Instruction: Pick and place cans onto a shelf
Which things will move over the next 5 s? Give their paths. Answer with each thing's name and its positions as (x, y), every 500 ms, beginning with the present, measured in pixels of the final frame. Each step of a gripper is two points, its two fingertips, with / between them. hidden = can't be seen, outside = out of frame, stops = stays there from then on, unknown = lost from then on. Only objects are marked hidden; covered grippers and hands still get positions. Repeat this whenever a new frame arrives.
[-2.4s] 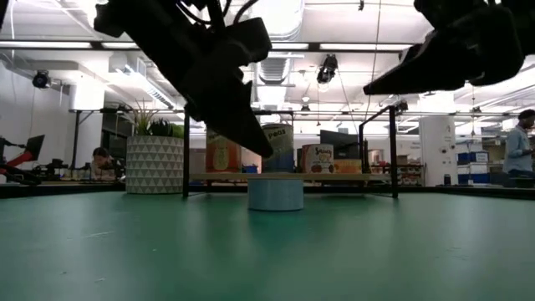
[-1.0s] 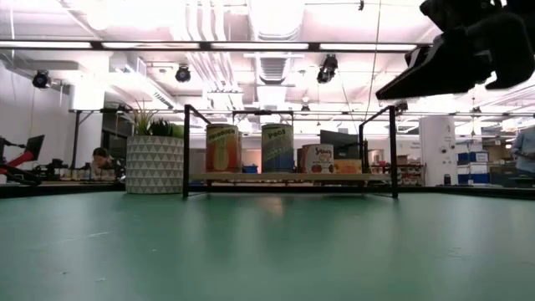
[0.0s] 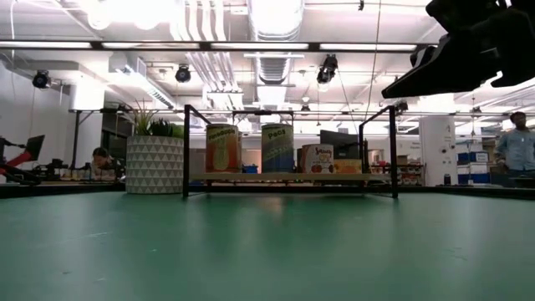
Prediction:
light blue salmon can: hidden (235, 106) (228, 172) (265, 190) (271, 192) (277, 192) (296, 192) (296, 192) (298, 192) (307, 178) (326, 144)
robot's left gripper: outside (250, 91)/(250, 91) (251, 166)/(252, 166) (282, 157)/(296, 158) (221, 133)/(220, 138) (245, 185)/(245, 185) (278, 168)/(278, 168) (266, 181)/(266, 181) (274, 187)/(274, 187) (278, 185)/(278, 185) (278, 185)/(278, 185)
robot's right gripper: (389, 94)/(385, 94) (390, 96)/(386, 96) (390, 96)/(386, 96) (392, 100)/(388, 100) (392, 102)/(389, 102) (385, 88)/(382, 88) (388, 91)/(386, 91) (381, 92)/(377, 98) (343, 181)/(340, 177) (305, 192)/(306, 184) (304, 194)/(304, 187)

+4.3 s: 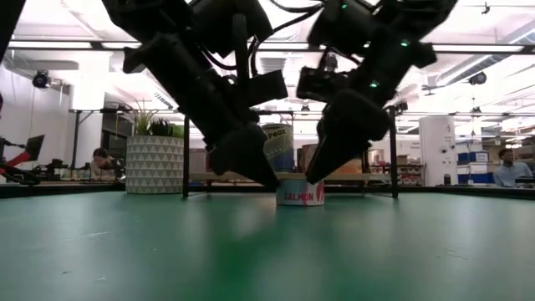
light blue salmon can: (300, 191) (318, 158) (337, 124) (353, 103) (359, 140) (357, 159) (359, 164) (362, 165) (361, 165) stops
robot's left gripper: (278, 185)/(278, 185) (278, 185)/(278, 185) (267, 150)/(267, 150) (262, 21)/(262, 21) (253, 17)/(253, 17) (241, 17)/(241, 17) (241, 17)/(241, 17) (241, 17)/(241, 17) (241, 17)/(241, 17) (241, 18)/(241, 18) (237, 27)/(237, 27)
robot's right gripper: (312, 183)/(311, 178) (304, 196)/(305, 187) (318, 172)/(314, 168) (360, 96)/(353, 94) (364, 140)/(356, 133) (364, 159)/(357, 151) (364, 161)/(356, 151) (366, 144)/(359, 136) (362, 153)/(360, 151) (360, 162)/(360, 162) (354, 147)/(354, 147)

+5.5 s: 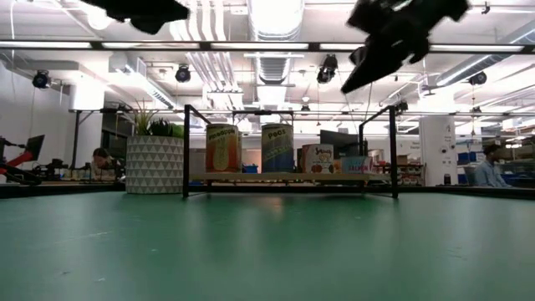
robot's left gripper: (191, 14)/(191, 14) (141, 6)/(141, 6) (123, 13)/(123, 13) (114, 33)/(114, 33) outside (132, 62)/(132, 62) (133, 71)/(133, 71) stops
robot's right gripper: (342, 93)/(342, 93) (379, 60)/(379, 60) (403, 45)/(403, 45) (418, 48)/(418, 48) (434, 18)/(434, 18) (462, 19)/(461, 19) (464, 29)/(464, 29) stops

